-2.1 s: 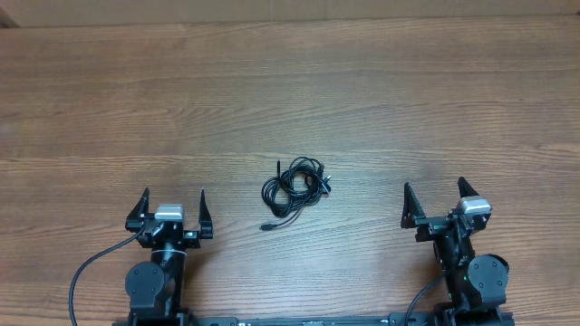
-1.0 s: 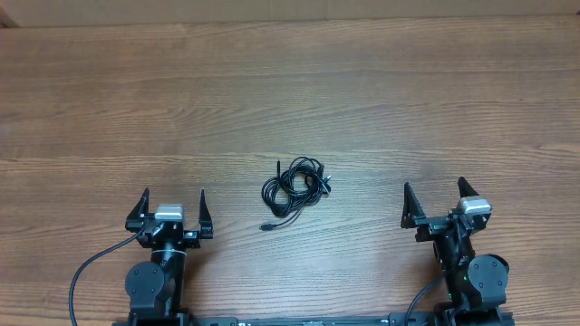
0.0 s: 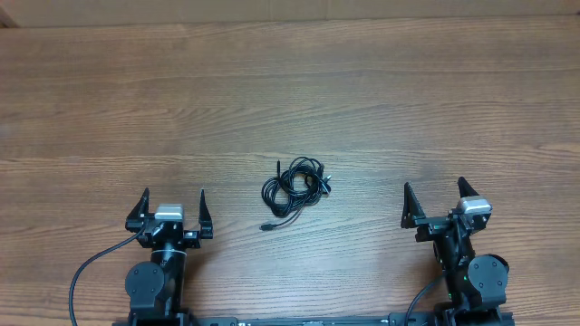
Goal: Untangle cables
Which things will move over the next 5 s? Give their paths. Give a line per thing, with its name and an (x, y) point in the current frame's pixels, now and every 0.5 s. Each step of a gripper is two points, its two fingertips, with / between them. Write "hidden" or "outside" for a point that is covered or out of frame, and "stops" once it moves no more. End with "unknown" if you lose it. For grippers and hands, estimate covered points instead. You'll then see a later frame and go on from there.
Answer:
robot's left gripper: (151, 190)/(201, 192) (151, 190)/(201, 192) (157, 195)/(205, 198) (159, 201)/(206, 204) (174, 184)/(220, 192) (207, 166)/(249, 184) (249, 177)/(284, 200) (260, 169)/(293, 192) (260, 167)/(294, 190) (243, 181)/(282, 195) (245, 185)/(283, 197)

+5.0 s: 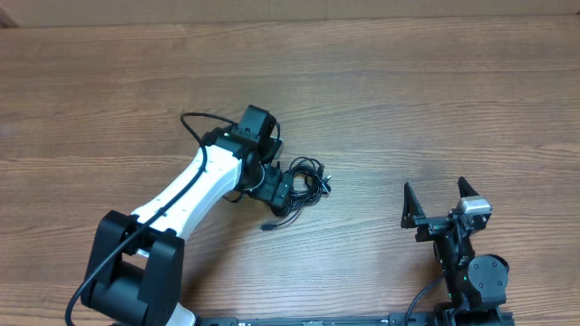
tangled black cable bundle: (295, 188) (295, 188) (297, 188) (293, 185) (295, 178) (301, 170) (309, 177) (321, 193) (339, 195) (352, 177) (354, 172)
robot's left gripper: (245, 185)/(283, 197) (242, 184)/(280, 196) (242, 186)/(280, 199) (260, 187)/(268, 190) (266, 188)/(267, 188) (272, 161)/(272, 161) (279, 156)/(279, 156) (294, 166)/(294, 166) (318, 164)/(318, 164) (324, 151)/(324, 151) (323, 147)/(323, 147)
robot's right gripper: (407, 187)/(456, 180) (407, 187)/(456, 180) (407, 187)/(456, 180) (407, 187)/(456, 180) (407, 187)/(456, 180) (407, 187)/(456, 180) (408, 186)/(457, 179) (412, 188)/(461, 178) (432, 209)/(486, 193) (402, 201)/(450, 177) (392, 212)/(435, 181)

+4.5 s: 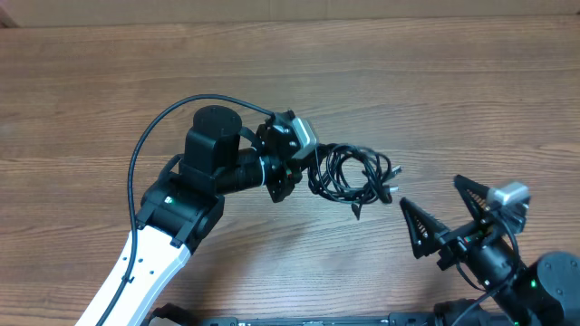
tangled black cable bundle: (352, 177) (354, 172) (357, 168) (356, 182) (354, 199) (355, 206) (355, 200) (356, 198) (357, 194) (357, 190) (362, 194)
robot's left gripper: (324, 151)/(324, 151) (323, 147)/(323, 147) (328, 152)/(329, 152) (329, 172)/(329, 172) (328, 175)/(328, 175) (334, 180)/(334, 181) (331, 178)/(331, 178) (333, 177)/(333, 178) (334, 177)/(334, 177) (331, 174)/(331, 174) (339, 181)/(339, 181)
robot's right gripper: (402, 201)/(450, 177) (392, 212)/(435, 181) (400, 206)/(436, 184) (383, 237)/(412, 200) (383, 247)/(400, 216) (385, 243)/(394, 226) (386, 239)/(393, 225) (385, 240)/(391, 228) (387, 235)/(392, 225) (388, 235)/(404, 210) (397, 219)/(397, 218)

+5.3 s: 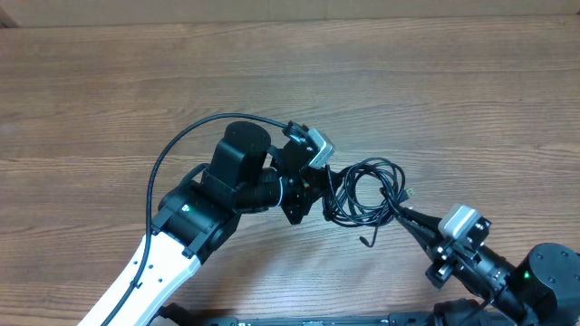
tangled black cable bundle: (364, 195) (380, 192) (381, 196) (379, 191) (375, 180) (376, 189) (377, 198) (350, 196) (342, 183) (355, 180) (370, 191)
robot's left gripper: (339, 182)/(339, 182) (351, 197)/(351, 197) (359, 206)/(359, 207) (336, 177)/(336, 177) (344, 183)/(344, 183) (347, 192)/(347, 192) (347, 205)/(347, 205) (323, 196)/(323, 196) (316, 182)/(316, 182) (329, 176)/(329, 176) (342, 185)/(342, 185)
robot's right gripper: (403, 212)/(403, 212) (428, 188)/(428, 188) (411, 194)/(466, 164) (418, 190)/(475, 167) (425, 184)/(484, 168) (427, 177)/(487, 162) (463, 163)/(531, 162) (483, 159)/(554, 167) (433, 176)/(495, 164) (382, 221)/(422, 181) (372, 246)/(401, 193)

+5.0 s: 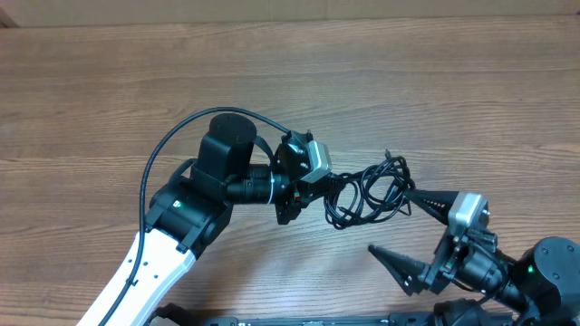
tangled black cable bundle: (370, 191) (376, 208) (382, 207) (386, 222) (388, 214) (389, 202) (390, 208) (384, 207) (381, 207) (381, 202) (387, 197)
robot's left gripper: (342, 185)/(342, 185) (351, 199)/(351, 199) (356, 194)/(356, 194) (367, 210)/(367, 210) (365, 197)/(365, 197) (361, 183)/(361, 183) (365, 189)/(366, 189) (357, 184)/(357, 184) stops
robot's right gripper: (372, 246)/(401, 193) (372, 257)/(392, 204) (377, 245)/(389, 214) (382, 231)/(386, 223) (386, 224)/(386, 223) (383, 231)/(392, 212) (387, 222)/(387, 222) (386, 221)/(386, 221) (385, 219)/(385, 219) (408, 183)/(408, 183) (443, 169)/(443, 169)

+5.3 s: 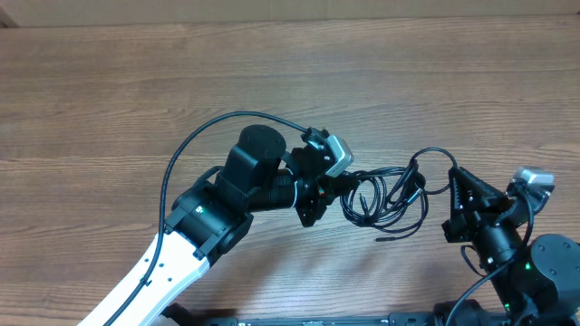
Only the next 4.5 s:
tangled black cable bundle: (391, 194) (371, 185) (372, 191) (367, 206) (362, 198) (355, 202) (356, 196) stops
robot's left gripper: (355, 182)/(355, 182) (344, 171)/(344, 171) (347, 176)/(347, 176) (351, 186)/(351, 186) (342, 176)/(342, 176) (344, 180)/(344, 180) (346, 171)/(346, 171) (344, 166)/(344, 166) (349, 176)/(349, 177) (346, 167)/(346, 167)
robot's right gripper: (454, 170)/(454, 170) (482, 172)/(482, 172) (429, 174)/(475, 174) (406, 190)/(457, 171) (403, 195)/(454, 173) (391, 212)/(436, 180) (381, 233)/(420, 191) (380, 233)/(419, 191) (382, 225)/(422, 181) (382, 226)/(423, 184)

